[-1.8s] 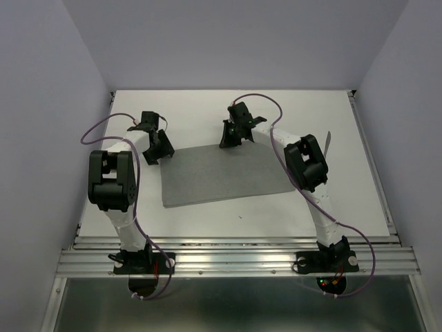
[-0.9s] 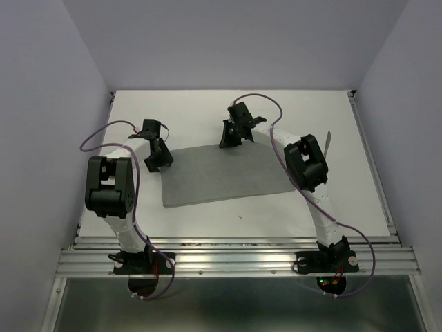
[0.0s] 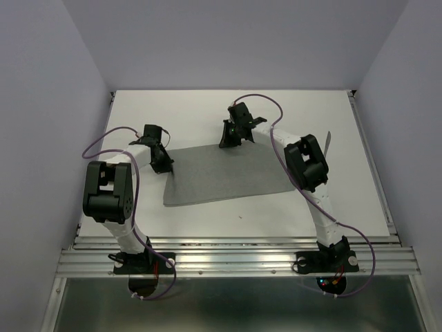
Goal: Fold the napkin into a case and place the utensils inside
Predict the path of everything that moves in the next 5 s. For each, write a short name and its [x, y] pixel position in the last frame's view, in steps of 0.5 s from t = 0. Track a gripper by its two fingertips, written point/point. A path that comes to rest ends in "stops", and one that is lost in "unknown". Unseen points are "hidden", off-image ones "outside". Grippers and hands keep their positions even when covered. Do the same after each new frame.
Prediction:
grey cloth napkin: [226, 172] [227, 173] [227, 172] [225, 169] [228, 168] [235, 167] [242, 166] [246, 166] [249, 166] stops
robot's left gripper: [170, 170]/[170, 170] [165, 170]/[165, 170] [165, 162]/[165, 162] [167, 155]/[167, 155] [170, 147]/[170, 147] [195, 143]/[195, 143] [229, 144]/[229, 144] [253, 156]/[253, 156] [262, 154]/[262, 154] [270, 151]/[270, 151] [269, 149]/[269, 149]
robot's right gripper: [221, 146]/[221, 146] [231, 139]/[232, 139] [269, 148]/[271, 148] [229, 144]/[230, 144] [226, 143]/[227, 143] [276, 134]/[277, 135] [282, 159]/[283, 160] [280, 158]/[282, 159] stops

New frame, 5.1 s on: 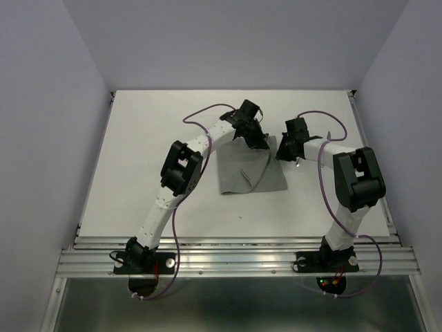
robot's left gripper: [268, 148]/[268, 148] [271, 141]/[271, 141] [272, 143]/[274, 142] [258, 149]/[262, 147] [227, 163]/[230, 162] [224, 171]/[227, 170] [224, 171]/[227, 170] [224, 171]/[226, 170] [214, 175]/[223, 172] [212, 192]/[225, 189] [221, 190]/[221, 190]
robot's right gripper: [278, 157]/[279, 158] [277, 157]/[279, 158] [277, 157]/[279, 158] [284, 159]/[289, 161] [255, 170]/[267, 172] [244, 170]/[255, 169] [253, 170]/[253, 170] [267, 172]/[267, 172] [270, 183]/[270, 183] stops

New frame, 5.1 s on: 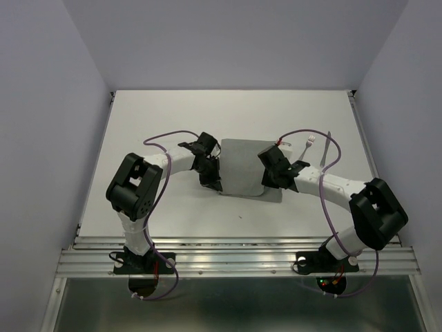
robot's left gripper: [222, 190]/[222, 190] [222, 192]/[222, 192] [223, 193]/[223, 193] [223, 193]/[223, 193] [223, 193]/[223, 193] [223, 193]/[223, 193] [212, 195]/[225, 191] [225, 147]/[225, 147] [224, 152]/[224, 152] [223, 147]/[223, 147] [223, 145]/[223, 145]
robot's right gripper: [267, 181]/[267, 181] [273, 195]/[274, 196] [279, 194]/[282, 195] [282, 195]/[282, 195] [279, 188]/[286, 190] [281, 198]/[281, 198] [282, 184]/[283, 184] [279, 150]/[279, 150] [276, 150]/[276, 150] [278, 143]/[278, 143] [278, 148]/[278, 148]

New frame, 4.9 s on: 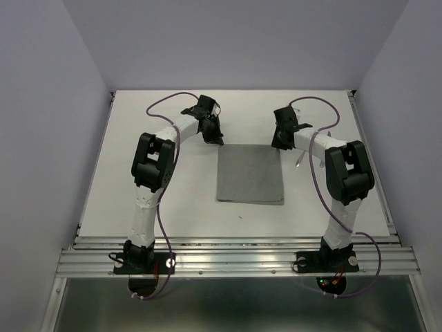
robot's left gripper: [223, 143]/[223, 143] [220, 143]/[220, 143] [214, 136]/[214, 136] [215, 151]/[215, 151] stops
robot's right gripper: [279, 146]/[279, 146] [278, 147]/[278, 147] [279, 140]/[286, 141] [277, 193]/[282, 194] [275, 196]/[281, 198] [277, 195]/[283, 197] [279, 194]/[286, 196] [280, 195]/[285, 197] [281, 196]/[281, 196] [280, 190]/[280, 190] [268, 177]/[268, 177]

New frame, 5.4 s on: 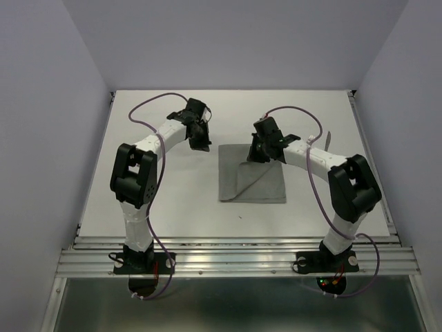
robot's left gripper: [209, 150]/[209, 150] [206, 150]/[206, 150] [205, 153]/[205, 153] [205, 154]/[205, 154] [205, 154]/[205, 154] [206, 154]/[206, 154] [225, 154]/[225, 154] [227, 149]/[227, 149] stops
robot's right gripper: [249, 158]/[249, 158] [235, 151]/[235, 151] [233, 151]/[233, 151] [231, 151]/[231, 151] [230, 149]/[230, 149] [227, 147]/[234, 149] [258, 139]/[258, 139] [268, 149]/[268, 149] stops

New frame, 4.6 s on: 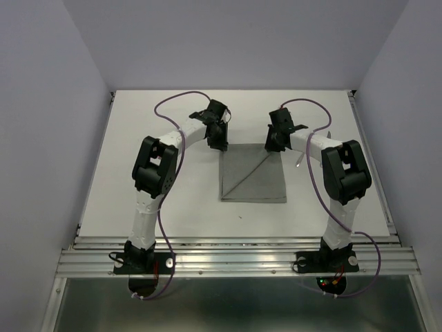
robot's left gripper: [223, 149]/[227, 149] [225, 150]/[228, 150] [224, 150]/[228, 150] [224, 150]/[228, 150] [226, 150]/[226, 150] [225, 147]/[225, 147] [225, 146]/[225, 146] [223, 146]/[226, 146] [211, 146]/[219, 146] [229, 184]/[229, 184] [229, 189]/[229, 189]

